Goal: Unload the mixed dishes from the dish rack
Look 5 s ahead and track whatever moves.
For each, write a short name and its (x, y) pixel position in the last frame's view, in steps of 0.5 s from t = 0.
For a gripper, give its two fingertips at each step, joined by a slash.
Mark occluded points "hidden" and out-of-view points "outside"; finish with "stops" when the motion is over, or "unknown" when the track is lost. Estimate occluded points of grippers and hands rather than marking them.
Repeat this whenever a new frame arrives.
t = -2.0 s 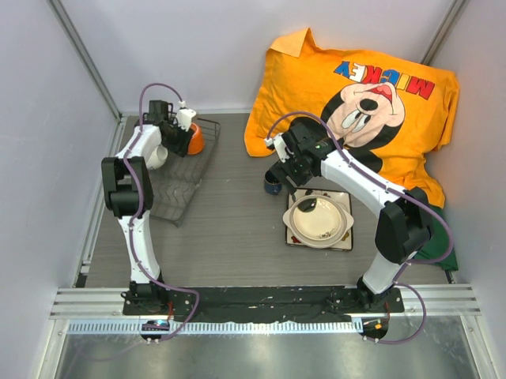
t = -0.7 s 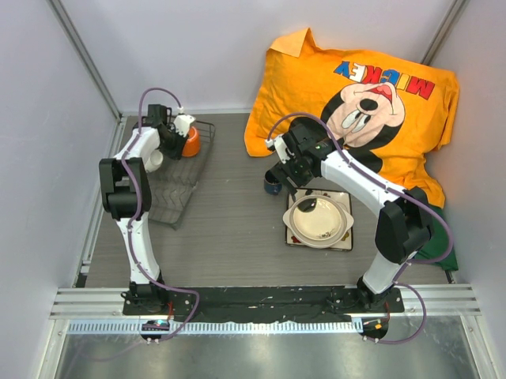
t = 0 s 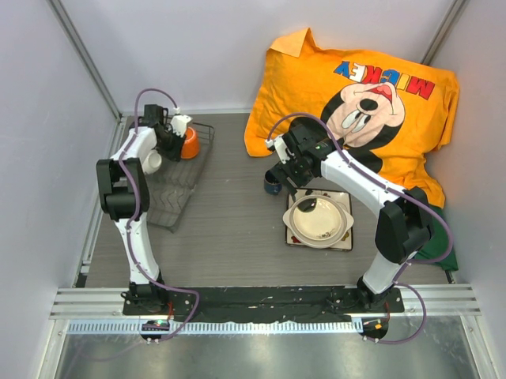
orange mug: (187, 143) (190, 146) (182, 135) (185, 118) (200, 103) (232, 91) (248, 108) (248, 113) (250, 116) (249, 117) (256, 126)
robot's left gripper: (177, 158)/(180, 160) (181, 162)/(184, 163) (173, 153)/(176, 154) (182, 140)/(185, 140) (206, 128)/(207, 126) (240, 117)/(239, 115) (253, 134)/(253, 132) (254, 142)/(253, 141) (258, 144)/(257, 143) (260, 147)/(257, 143) (254, 150)/(254, 144)
robot's right gripper: (290, 191)/(305, 176) (290, 192)/(305, 176) (289, 192)/(305, 177) (287, 183)/(304, 168) (273, 135)/(294, 121) (261, 125)/(280, 111) (261, 119)/(280, 105) (260, 116)/(276, 103) (259, 113)/(263, 110) (259, 113)/(261, 112) (268, 117)/(270, 115)

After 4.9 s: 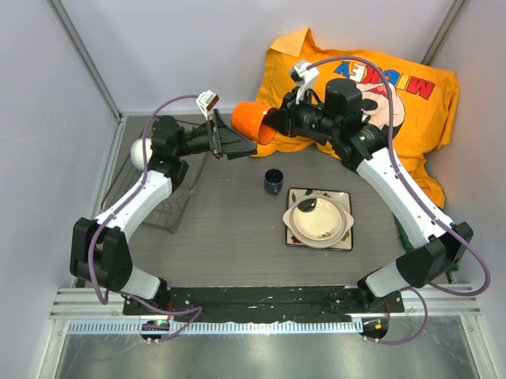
orange mug: (253, 124) (274, 134) (275, 159) (270, 188) (267, 209) stops
robot's left gripper: (256, 150)/(255, 144) (224, 145)/(239, 145) (190, 142)/(215, 149) (178, 142)/(203, 153) (174, 142)/(200, 154) (169, 141)/(194, 154) (156, 138)/(182, 151) (142, 137)/(168, 151) (128, 142)/(153, 154) (131, 143)/(156, 150) (134, 146)/(158, 152)
robot's right gripper: (266, 118)/(267, 117) (288, 124)/(290, 123) (288, 168)/(290, 167) (278, 193)/(280, 191) (275, 202)/(277, 201) (276, 206)/(278, 204) (276, 208)/(282, 200) (274, 194)/(286, 179) (280, 192)/(293, 176) (286, 198)/(299, 181) (289, 202)/(302, 184)

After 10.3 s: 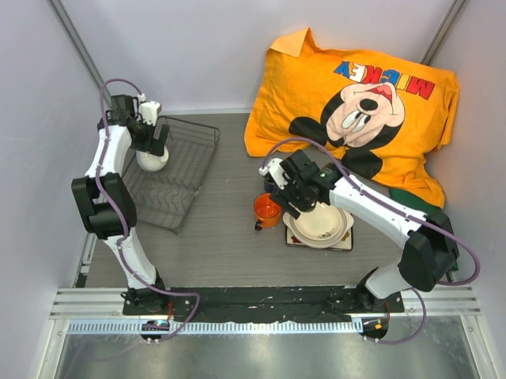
white bowl: (153, 156) (153, 156) (153, 156) (153, 156) (152, 156) (155, 156) (161, 155) (161, 153) (161, 149) (161, 146) hidden
robot's left gripper: (140, 146)/(164, 153) (138, 146)/(162, 153) (139, 148)/(163, 155) (140, 145)/(161, 152) (141, 145)/(160, 151) (144, 143)/(163, 148) (150, 145)/(168, 148) (150, 142)/(168, 146) (157, 142)/(176, 150) (154, 132)/(173, 142) (161, 128)/(178, 142)

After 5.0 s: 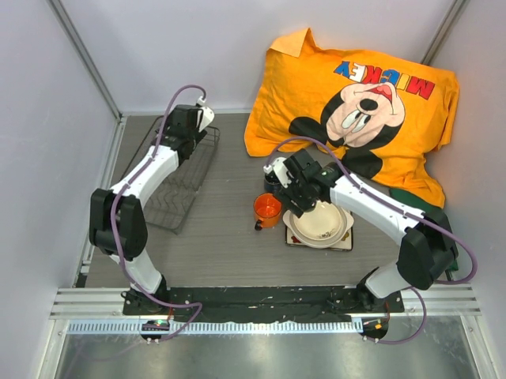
white bowl: hidden (161, 140) (162, 143) (165, 147) (166, 149) (166, 150) (167, 150) (168, 150) (171, 151) (172, 148) (168, 140)
robot's left gripper: (162, 129)/(179, 142) (161, 129)/(174, 143) (164, 132)/(176, 147) (167, 136)/(178, 151) (169, 139)/(180, 154) (169, 140)/(180, 154) (170, 142)/(183, 159) (175, 151)/(185, 163) (184, 163)/(189, 169) (186, 166)/(187, 166) (185, 154)/(185, 154)

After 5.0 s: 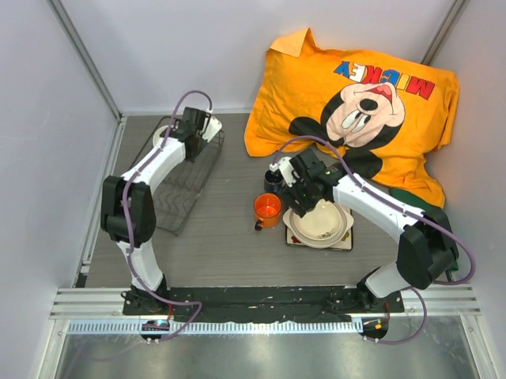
white bowl: (168, 140) hidden hidden (231, 180) (235, 184) (239, 188) stops
robot's left gripper: (185, 154)/(185, 154) (204, 146)/(204, 146) (237, 170)/(237, 171) (239, 192)/(239, 193) (245, 197)/(245, 197) (247, 201)/(247, 201) (246, 197)/(249, 203) (240, 181)/(251, 200) (220, 152)/(239, 173) (158, 122)/(190, 129) (151, 135)/(182, 137)
robot's right gripper: (296, 212)/(309, 197) (303, 202)/(318, 189) (317, 190)/(335, 180) (321, 190)/(340, 180) (321, 192)/(339, 182) (321, 192)/(339, 182) (321, 194)/(339, 183) (322, 194)/(341, 183) (327, 175)/(349, 164) (337, 139)/(369, 132) (349, 128)/(383, 126)

